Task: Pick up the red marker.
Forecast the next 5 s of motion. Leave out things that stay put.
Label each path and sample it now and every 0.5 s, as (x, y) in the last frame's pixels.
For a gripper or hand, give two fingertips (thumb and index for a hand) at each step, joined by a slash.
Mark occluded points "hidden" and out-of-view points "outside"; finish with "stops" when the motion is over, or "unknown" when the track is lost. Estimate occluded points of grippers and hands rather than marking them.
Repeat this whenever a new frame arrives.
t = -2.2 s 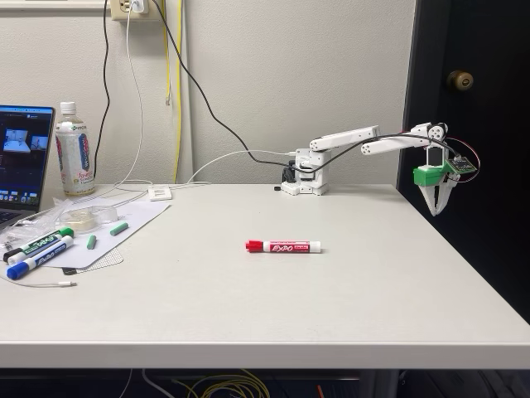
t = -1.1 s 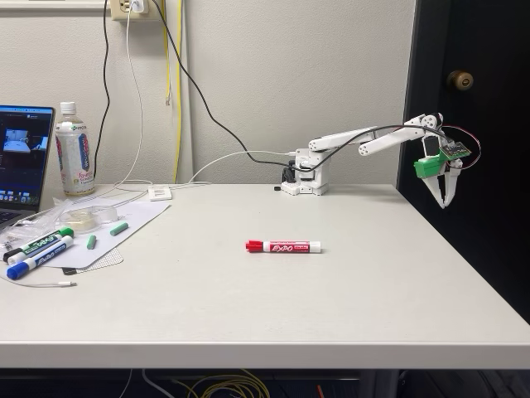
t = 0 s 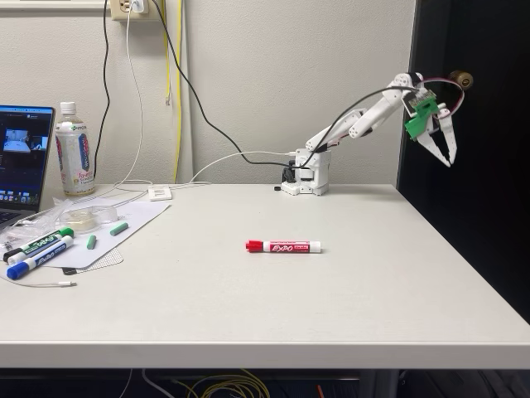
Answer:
white robot gripper: (449, 167)/(452, 163) (428, 129)/(430, 125) (361, 94)/(363, 90) (321, 80)/(322, 78) (303, 97)/(303, 96) (304, 117)/(304, 117) (309, 137)/(309, 138) (303, 160)/(303, 162) (292, 182)/(292, 184) (289, 203)/(289, 206) (286, 224)/(285, 228)

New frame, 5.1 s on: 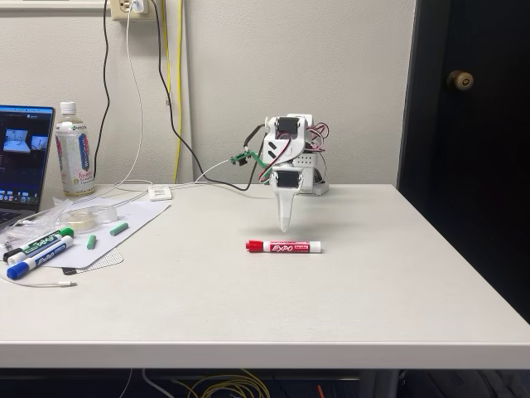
red Expo marker: (283, 246) (283, 247) (283, 247) (283, 247) (284, 224) (287, 168) (293, 105) (298, 78) (299, 93) (298, 100) (301, 106)
white robot gripper: (285, 228)/(284, 232) (286, 240)/(286, 245) (288, 245)/(288, 251) (288, 245)/(288, 251) (289, 224)/(289, 228) (291, 171)/(290, 171) (297, 109)/(296, 104) (301, 83)/(302, 74) (303, 98)/(304, 88) (303, 105)/(303, 95) (306, 111)/(306, 101)

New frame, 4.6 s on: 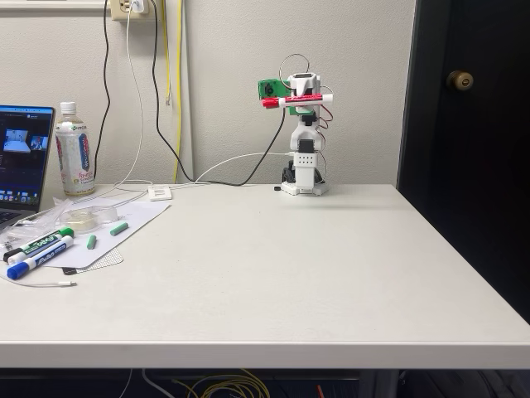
red Expo marker: (297, 100) (302, 108) (305, 108) (307, 109) (310, 109) (313, 154) (315, 199) (318, 226) stops
white robot gripper: (303, 105)/(302, 95) (306, 112)/(306, 103) (308, 113)/(308, 103) (310, 114)/(310, 104) (311, 115)/(311, 104) (311, 117)/(311, 109) (310, 118)/(311, 113) (310, 119)/(311, 116) (310, 119)/(311, 117) (310, 120)/(311, 117) (311, 129)/(312, 127)
human hand: outside outside outside outside (329, 119)/(326, 109) (326, 158)/(320, 153) (324, 197)/(313, 197) (322, 221)/(309, 224) outside outside outside

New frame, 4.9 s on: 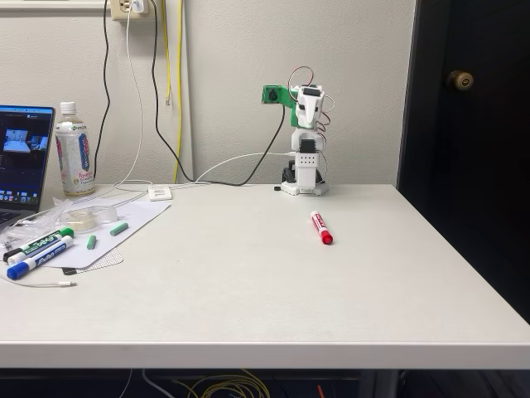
red Expo marker: (321, 227) (321, 227) (321, 227) (321, 227) (321, 227) (321, 227) (321, 227) (321, 227) (316, 227) (315, 227) (316, 192)
white robot gripper: (310, 122)/(311, 119) (316, 158)/(317, 158) (318, 192)/(320, 192) (316, 196)/(320, 195) (311, 205)/(315, 204) (306, 215)/(324, 215) (308, 222)/(326, 222) (309, 229)/(328, 228) (309, 231)/(323, 230) (310, 231)/(322, 230) (313, 196)/(322, 193)

